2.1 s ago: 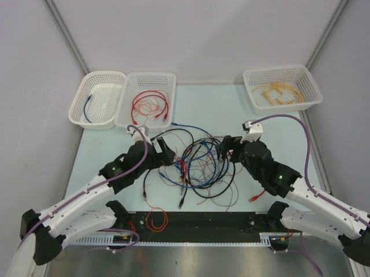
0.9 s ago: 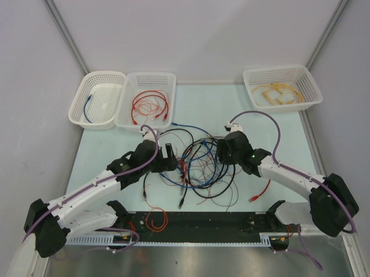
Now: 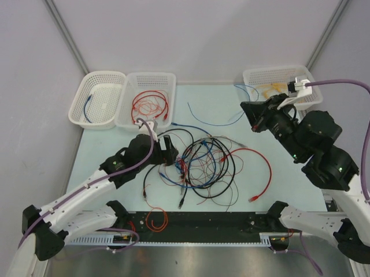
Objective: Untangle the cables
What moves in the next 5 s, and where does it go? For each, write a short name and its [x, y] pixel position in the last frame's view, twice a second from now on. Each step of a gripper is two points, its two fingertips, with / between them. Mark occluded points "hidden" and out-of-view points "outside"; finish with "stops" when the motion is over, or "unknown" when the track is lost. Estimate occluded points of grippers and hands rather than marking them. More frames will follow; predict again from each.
thin blue wire: [231, 109] [216, 116] [215, 122] [209, 125] [204, 127] [202, 128] [198, 131] [152, 114] [111, 69] [107, 76] [99, 82]
robot's left gripper: [158, 152]/[177, 151] [151, 120]/[170, 122] [176, 124]/[191, 133] [195, 136]/[204, 150] [205, 139]/[215, 150] [203, 134]/[214, 141] [211, 134]/[211, 134] [154, 99]/[154, 99] [103, 51]/[103, 51] [97, 66]/[97, 66] [81, 79]/[81, 79]
robot's right gripper: [242, 102]/[242, 102] [223, 108]/[223, 108] [214, 120]/[214, 120] [211, 122]/[211, 122] [204, 126]/[204, 126] [204, 127]/[204, 127] [199, 128]/[216, 123] [225, 124]/[247, 124] [219, 133]/[240, 133] [222, 131]/[242, 132] [220, 132]/[239, 133]

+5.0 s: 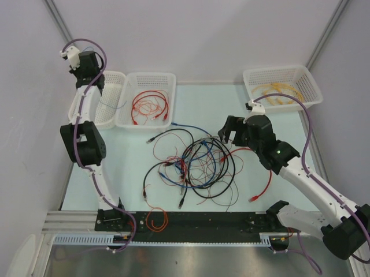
thin blue wire: [99, 82] [96, 89] [105, 103] stops
long blue ethernet cable: [198, 171] [198, 171] [198, 171] [198, 171] [198, 171] [197, 171] [194, 171] [198, 152] [207, 147] [206, 155] [198, 153]
grey ethernet cable: [203, 149] [203, 149] [203, 149] [203, 149] [203, 149] [203, 149] [203, 150] [211, 117] [211, 148] [207, 181] [207, 181]
robot's left gripper: [82, 78]/[82, 78] [75, 83]/[81, 77] [82, 100]/[96, 87] [149, 119]/[166, 114] [156, 147]/[172, 145] [154, 154]/[171, 151] [155, 157]/[171, 154] [155, 154]/[172, 152] [160, 134]/[177, 135] [182, 134]/[193, 142] [209, 159]/[214, 168]
robot's right gripper: [220, 132]/[239, 133] [219, 132]/[238, 134] [218, 134]/[236, 136] [202, 150]/[218, 148] [200, 153]/[212, 152] [207, 146]/[216, 145] [205, 147]/[209, 147] [208, 123]/[208, 123] [225, 111]/[225, 111] [218, 119]/[218, 119] [208, 122]/[208, 122]

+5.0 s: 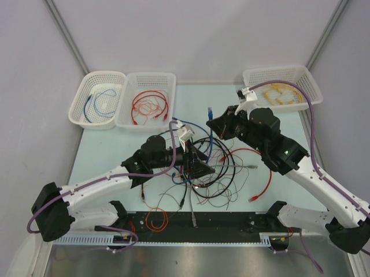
long blue ethernet cable: [200, 155] [181, 141] [118, 93] [93, 77] [98, 98] [101, 114] [101, 117] stops
robot's left gripper: [208, 158]/[215, 170] [198, 150]/[198, 150] [124, 76]/[124, 76] [100, 66]/[100, 66] [85, 80]/[99, 70] [93, 80]/[111, 68] [143, 125]/[162, 121] [99, 145]/[114, 132] [94, 154]/[99, 136] [98, 154]/[93, 136] [94, 146]/[86, 131]
robot's right gripper: [209, 122]/[209, 122] [204, 123]/[220, 121] [212, 130]/[227, 128] [212, 136]/[226, 135] [212, 135]/[226, 135] [212, 136]/[225, 136] [209, 147]/[222, 146] [206, 150]/[219, 148] [206, 152]/[219, 150] [206, 153]/[218, 151] [204, 157]/[217, 155]

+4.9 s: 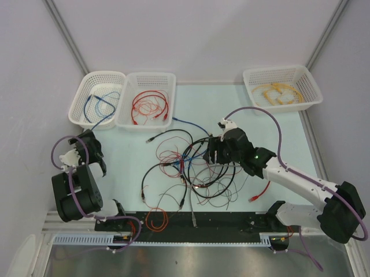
robot's left gripper: [95, 146]/[87, 131] [87, 142]/[85, 138] [78, 128]/[78, 127] [82, 134]/[89, 125] [74, 144]/[91, 134] [75, 143]/[93, 137] [78, 143]/[85, 140] [79, 139]/[79, 139] [77, 134]/[86, 129] [83, 136]/[95, 130] [77, 136]/[87, 130]

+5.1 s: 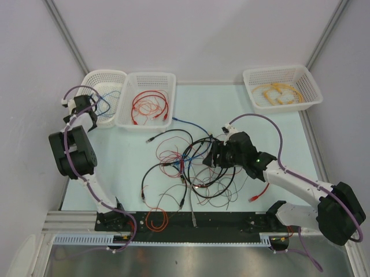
long blue ethernet cable: [96, 113] [94, 113] [94, 113] [94, 113] [94, 113] [94, 113] [94, 113] [94, 113] [93, 114] [92, 118] [88, 122]
robot's left gripper: [76, 136]/[87, 130] [77, 132]/[83, 129] [76, 125]/[87, 118] [93, 128]/[101, 111] [91, 133]/[89, 115] [79, 142]/[75, 125] [77, 133]/[72, 117] [75, 127]/[71, 117] [73, 122]/[73, 122] [76, 124]/[76, 124] [77, 123]/[77, 123]
robot's right gripper: [203, 162]/[214, 161] [205, 162]/[216, 162] [204, 163]/[215, 162] [203, 163]/[214, 162] [203, 162]/[214, 161] [204, 162]/[215, 162] [200, 163]/[212, 163] [199, 163]/[211, 162] [199, 164]/[210, 163] [197, 166]/[209, 164] [196, 166]/[207, 164]

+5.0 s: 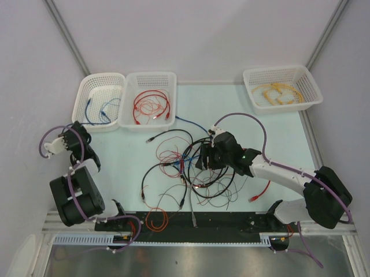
long blue ethernet cable: [88, 122] [90, 110] [94, 100] [98, 89] [98, 94] [97, 100] [96, 103] stops
robot's left gripper: [76, 123]/[76, 123] [89, 107]/[89, 107] [93, 94]/[93, 94] [103, 84]/[103, 84] [109, 96]/[110, 95] [100, 108]/[113, 100] [102, 98]/[119, 87] [132, 117]/[150, 109] [154, 136]/[172, 133] [147, 147]/[165, 143] [146, 156]/[163, 150]
robot's right gripper: [196, 165]/[207, 164] [196, 165]/[207, 163] [199, 162]/[211, 160] [201, 162]/[213, 160] [201, 162]/[212, 161] [199, 163]/[211, 162] [201, 155]/[213, 153] [207, 127]/[220, 128] [200, 136]/[212, 134] [199, 147]/[213, 144] [196, 144]/[210, 141]

